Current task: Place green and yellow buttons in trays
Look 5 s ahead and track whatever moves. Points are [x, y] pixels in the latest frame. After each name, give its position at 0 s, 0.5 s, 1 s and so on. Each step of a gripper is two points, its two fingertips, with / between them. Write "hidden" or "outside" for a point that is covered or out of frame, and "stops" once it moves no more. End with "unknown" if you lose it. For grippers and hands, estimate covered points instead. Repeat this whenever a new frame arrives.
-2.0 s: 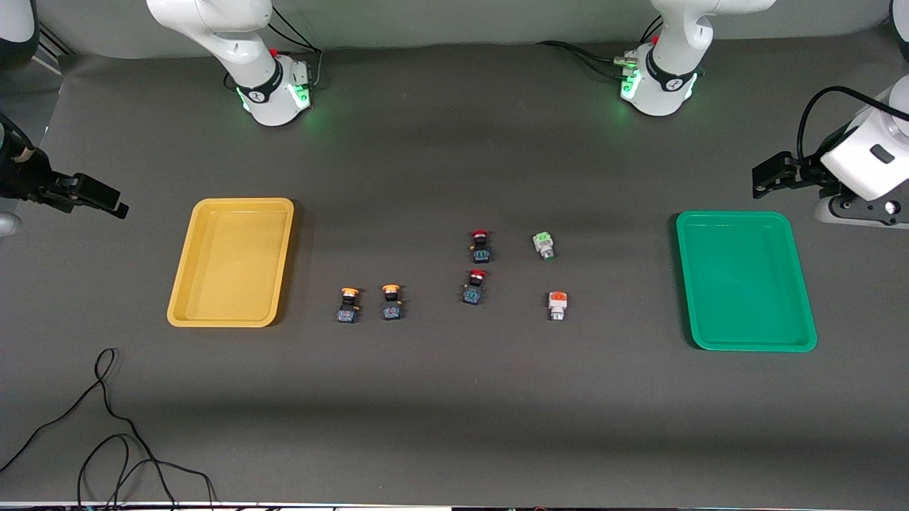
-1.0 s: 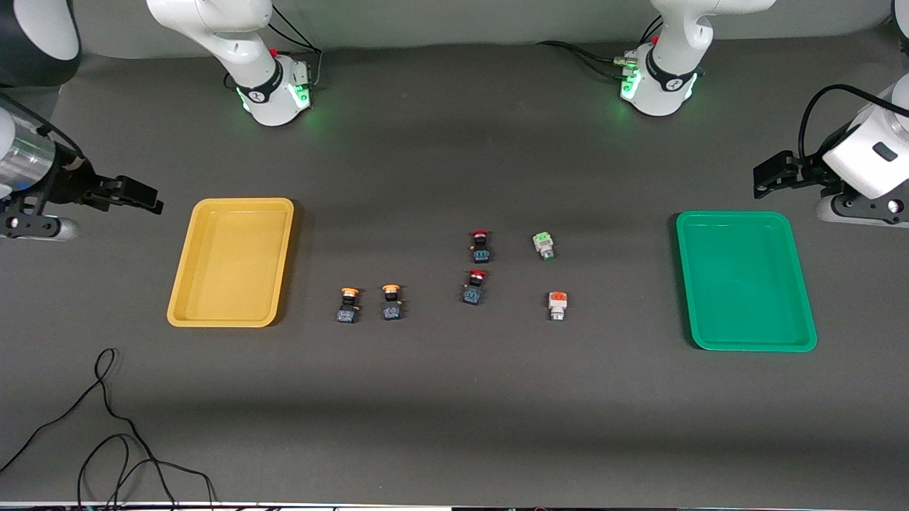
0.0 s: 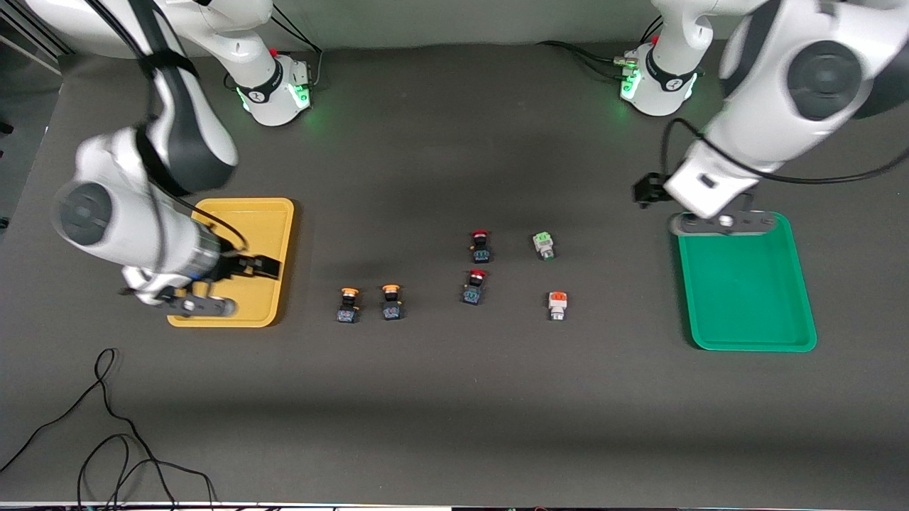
yellow-capped black button: [348, 304] [348, 304] [348, 304] [348, 304] [347, 304] [328, 298] [267, 290] [222, 283] [241, 280] stops
white button with green top: [543, 244] [543, 244] [543, 244] hidden hidden hidden hidden [717, 272] [706, 270] hidden [706, 270]
robot's left gripper: [646, 204]/[699, 202] [554, 198]/[601, 193] [525, 223]/[564, 216] [524, 245]/[559, 236] [533, 247]/[548, 243] [592, 259]/[608, 253] [712, 260]/[729, 257] [705, 269]/[721, 268] [705, 266]/[738, 265] [677, 268]/[720, 267] [571, 267]/[614, 269]
robot's right gripper: [232, 274]/[275, 275] [296, 296]/[335, 300] [321, 306]/[358, 309] [323, 312]/[359, 315] [336, 315]/[354, 316] [316, 309]/[332, 311] [214, 292]/[232, 292] [220, 293]/[237, 291] [234, 288]/[249, 286] [227, 289]/[256, 286] [212, 277]/[250, 276]

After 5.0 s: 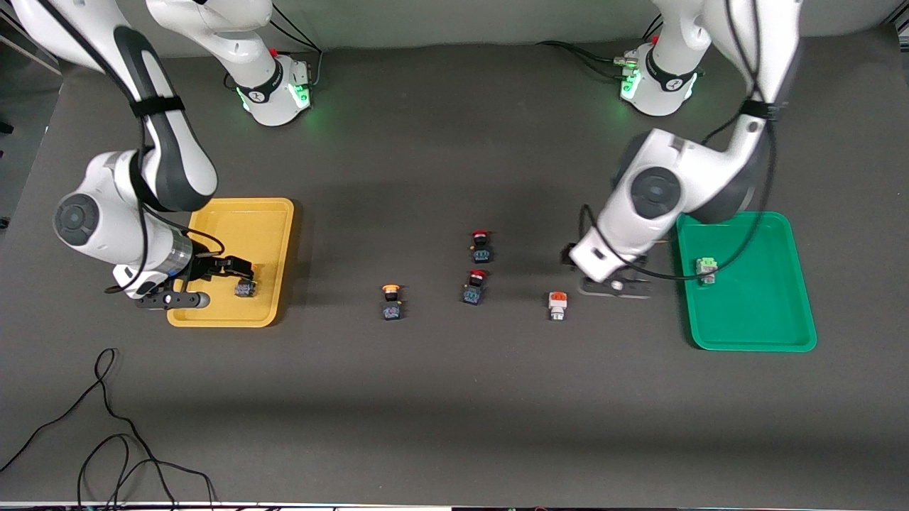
yellow-capped black button: [392, 301] [392, 301] [392, 301] [394, 301] [396, 301] [389, 301] [362, 298] [253, 285] [204, 289] [213, 288] [213, 287]
white button with orange top: [557, 305] [557, 305] hidden hidden hidden hidden [775, 267] [768, 263] stops
robot's left gripper: [571, 267]/[614, 269] [543, 279]/[582, 283] [540, 292]/[578, 296] [548, 301]/[571, 302] [571, 304]/[588, 302] [703, 276]/[722, 273] [767, 261]/[784, 261] [757, 260]/[784, 260] [833, 233]/[881, 232] [837, 193]/[891, 195] [764, 192]/[820, 196]
robot's right gripper: [212, 277]/[250, 276] [275, 281]/[316, 285] [338, 296]/[377, 301] [368, 305]/[405, 309] [372, 310]/[407, 314] [385, 316]/[401, 318] [353, 311]/[370, 315] [241, 294]/[260, 297] [202, 305]/[219, 304] [214, 300]/[230, 300] [204, 297]/[220, 297]

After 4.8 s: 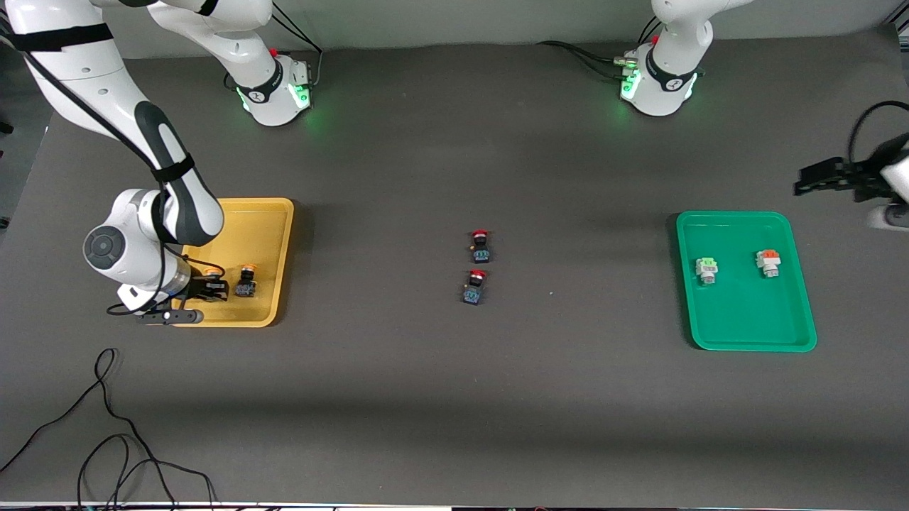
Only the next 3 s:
robot's left gripper: [799, 190]/[855, 196] [745, 192]/[803, 195] [754, 185]/[813, 188] [755, 185]/[815, 188] stops
robot's right gripper: [208, 298]/[224, 298] [200, 297]/[224, 297] [160, 278]/[199, 278] [85, 240]/[132, 239] [4, 189]/[62, 190] outside/[45, 199] outside/[50, 196]

